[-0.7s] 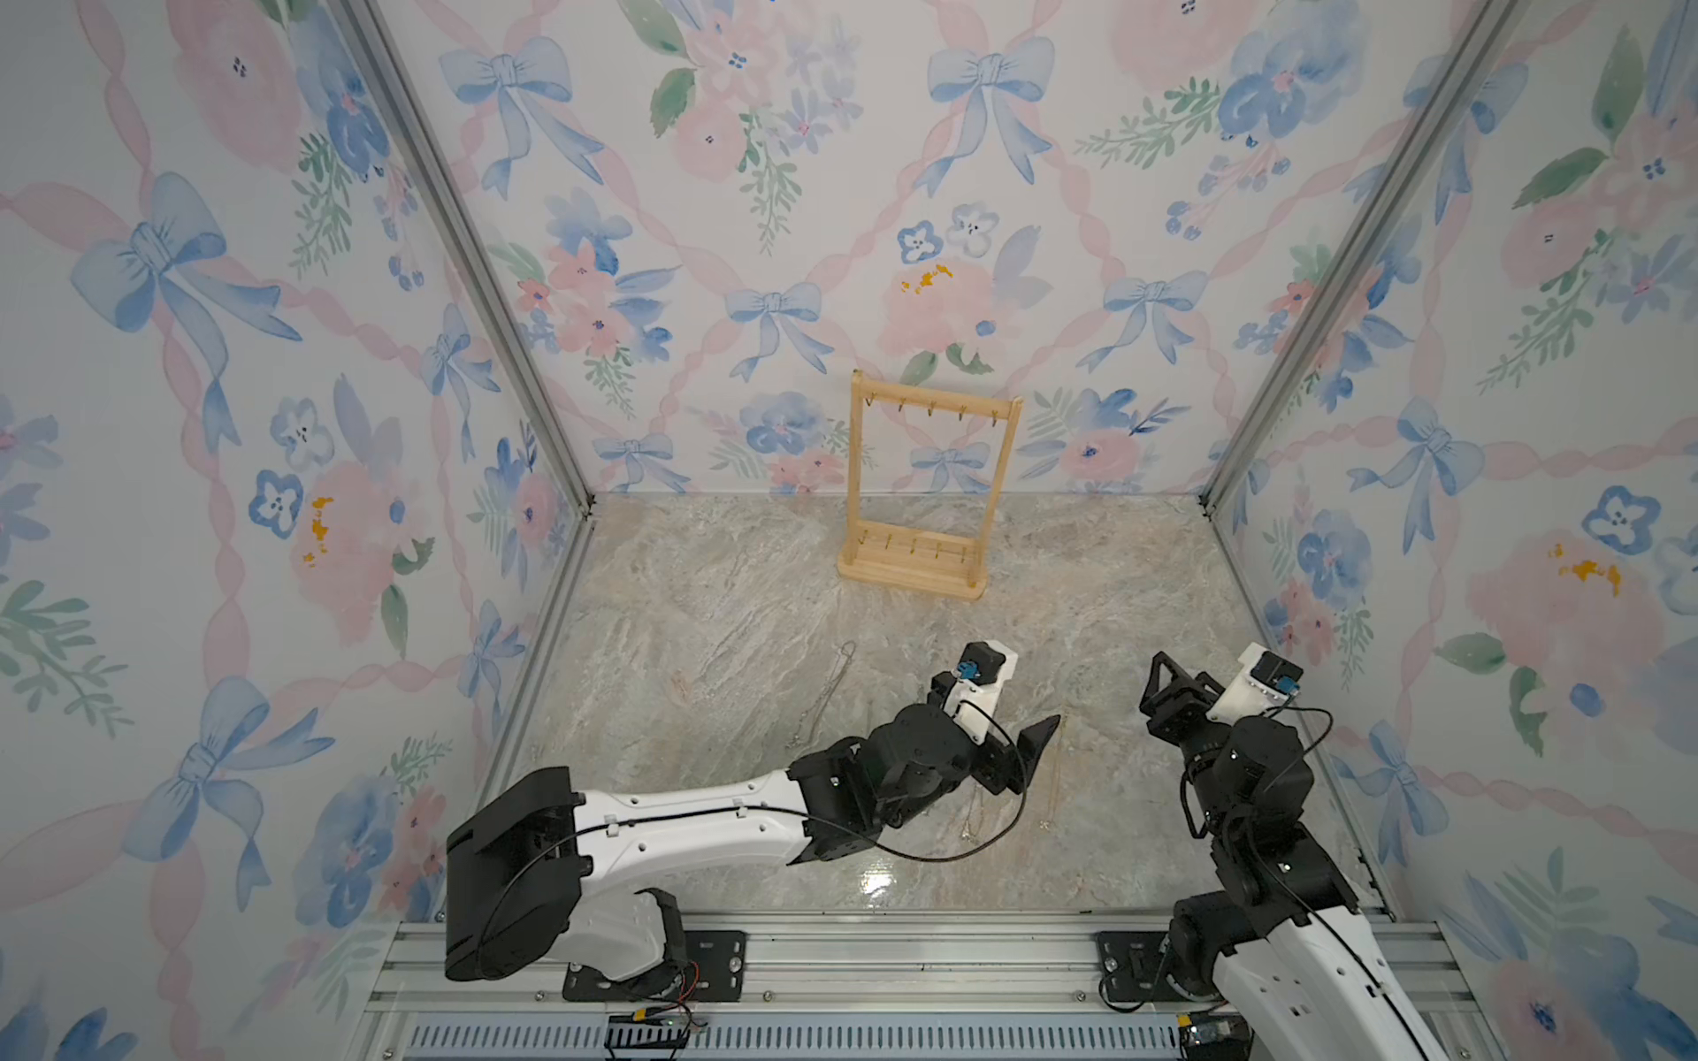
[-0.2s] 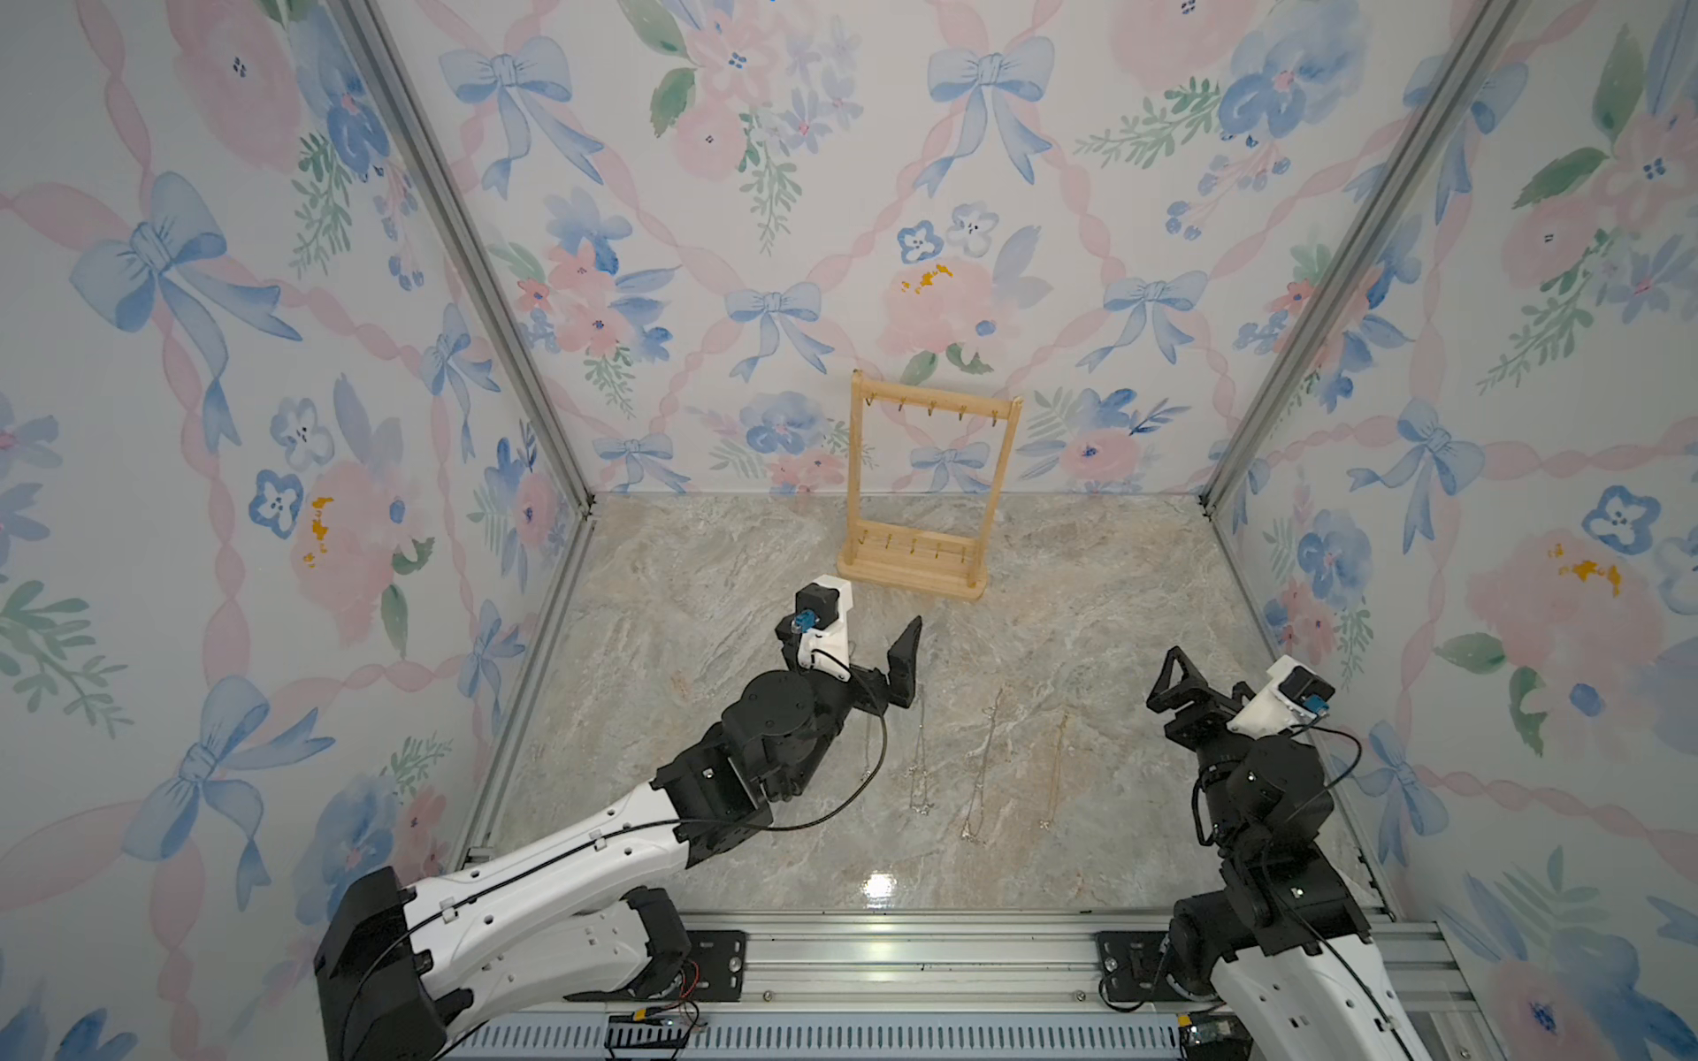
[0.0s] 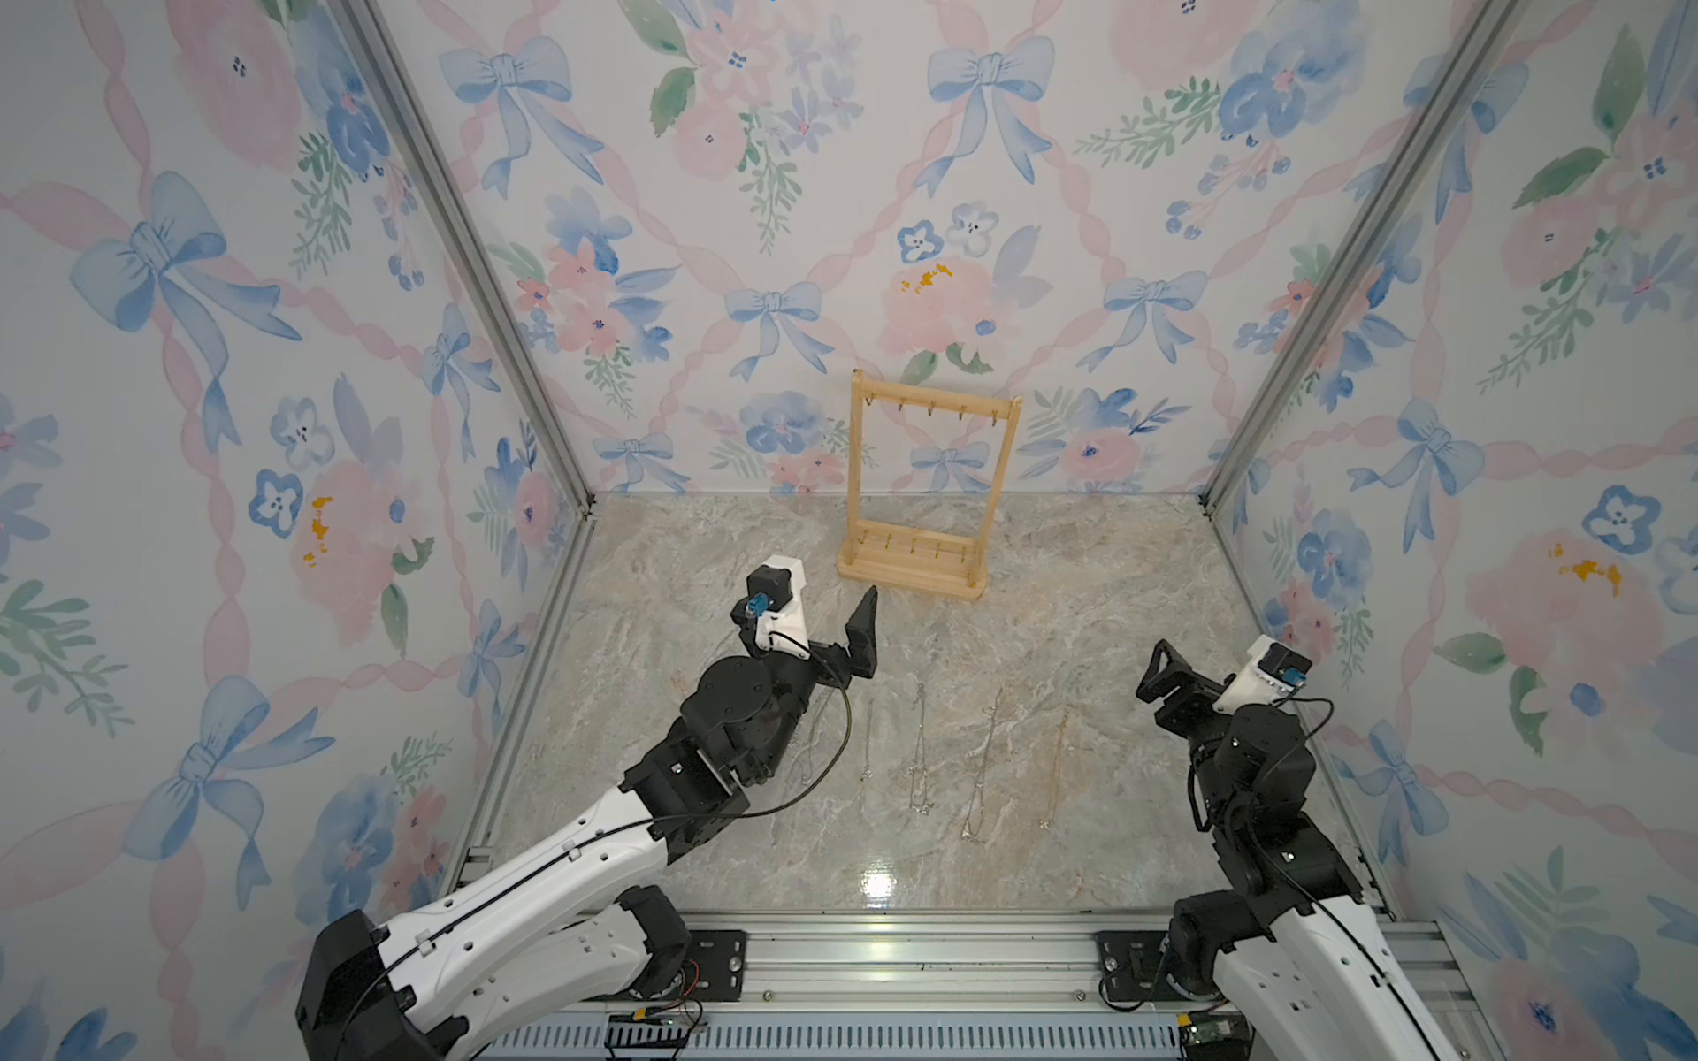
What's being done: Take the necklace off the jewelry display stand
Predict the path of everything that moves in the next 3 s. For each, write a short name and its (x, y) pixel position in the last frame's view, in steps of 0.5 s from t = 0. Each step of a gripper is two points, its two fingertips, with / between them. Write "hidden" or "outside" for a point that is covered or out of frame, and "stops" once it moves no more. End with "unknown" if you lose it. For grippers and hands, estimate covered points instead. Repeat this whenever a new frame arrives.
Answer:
robot's left gripper: (795, 574)/(875, 590) (695, 566)/(765, 561) (643, 623)/(709, 610) (656, 636)/(720, 631) (681, 634)/(746, 643) (675, 639)/(740, 643) (669, 640)/(736, 641)
robot's right gripper: (1161, 645)/(1226, 677) (1154, 626)/(1225, 647) (1119, 644)/(1187, 652) (1095, 643)/(1158, 645) (1075, 649)/(1137, 641) (1084, 634)/(1146, 631) (1080, 635)/(1142, 632)

